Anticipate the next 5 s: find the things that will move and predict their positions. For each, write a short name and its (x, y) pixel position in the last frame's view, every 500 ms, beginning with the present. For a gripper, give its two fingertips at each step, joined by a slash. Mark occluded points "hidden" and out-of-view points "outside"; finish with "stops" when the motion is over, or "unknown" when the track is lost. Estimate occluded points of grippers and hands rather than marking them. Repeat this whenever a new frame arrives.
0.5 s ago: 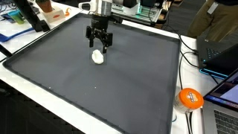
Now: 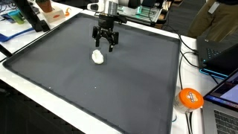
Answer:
gripper: (98, 47)/(111, 52) (97, 47)/(110, 51) (97, 45)/(109, 49) (99, 45)/(113, 49) (100, 46)/(114, 50) (99, 47)/(113, 50) (94, 48)/(107, 52) (91, 48)/(103, 53) (89, 49)/(101, 55) stops

